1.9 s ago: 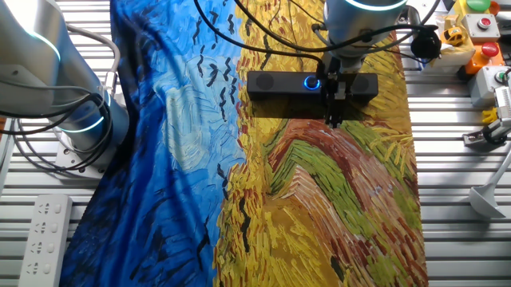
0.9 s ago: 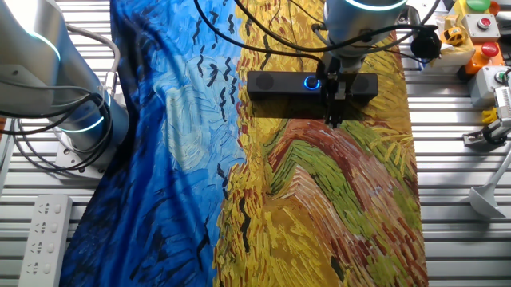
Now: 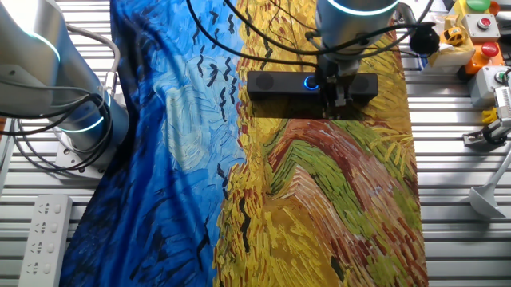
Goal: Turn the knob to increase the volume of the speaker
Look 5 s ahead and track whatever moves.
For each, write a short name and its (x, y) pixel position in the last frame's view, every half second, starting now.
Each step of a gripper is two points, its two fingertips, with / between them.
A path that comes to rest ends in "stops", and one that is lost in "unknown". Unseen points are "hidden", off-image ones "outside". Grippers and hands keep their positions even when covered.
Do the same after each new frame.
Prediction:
black two-finger gripper: (327, 112)/(332, 119) (326, 105)/(333, 110) (323, 105)/(331, 107) (323, 106)/(331, 107) (324, 107)/(332, 108) (317, 95)/(330, 97) (311, 85)/(326, 86) (307, 75)/(323, 76) (301, 67)/(327, 68) (293, 62)/(317, 63) (297, 71)/(320, 71)

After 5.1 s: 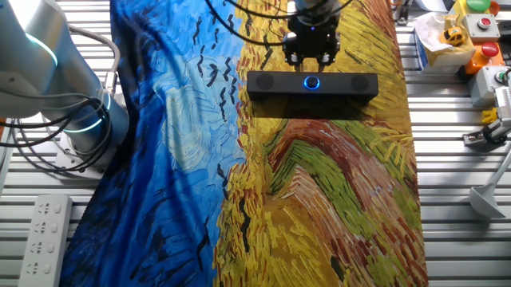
black two-finger gripper: (298, 73)/(320, 73) (294, 72)/(324, 73) (292, 71)/(324, 73) (292, 71)/(324, 73) (295, 77)/(326, 77) (297, 81)/(324, 83) (298, 82)/(323, 84) (299, 82)/(323, 84) (299, 82)/(322, 84) (300, 81)/(319, 83) (302, 79)/(315, 83)

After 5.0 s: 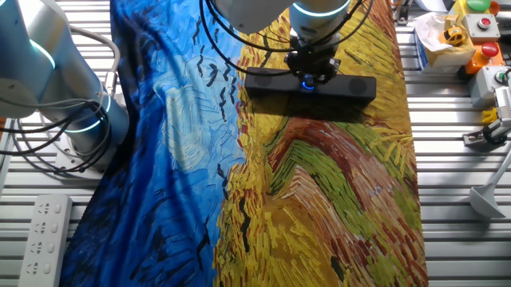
black two-finger gripper: (302, 79)/(315, 83) (304, 78)/(314, 84) (306, 77)/(314, 86) (307, 76)/(313, 91) (308, 75)/(311, 97) (309, 75)/(313, 98) (308, 75)/(315, 96) (302, 77)/(318, 92) (297, 78)/(320, 88) (297, 84)/(325, 82) (298, 86)/(323, 78)

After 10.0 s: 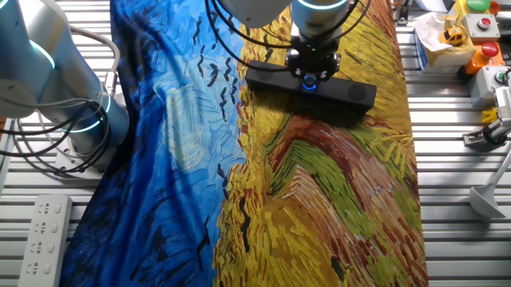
black two-finger gripper: (303, 81)/(317, 82) (304, 78)/(315, 84) (307, 77)/(315, 86) (307, 76)/(315, 86) (307, 76)/(315, 86) (307, 75)/(316, 86) stops

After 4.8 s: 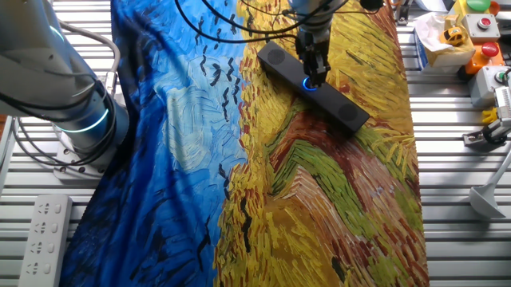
black two-finger gripper: (308, 71)/(317, 87) (304, 72)/(320, 87) (301, 74)/(322, 86) (298, 76)/(325, 85) (297, 80)/(327, 81) (299, 82)/(327, 77) (299, 81)/(326, 77) (300, 77)/(323, 79) (301, 78)/(323, 81) stops

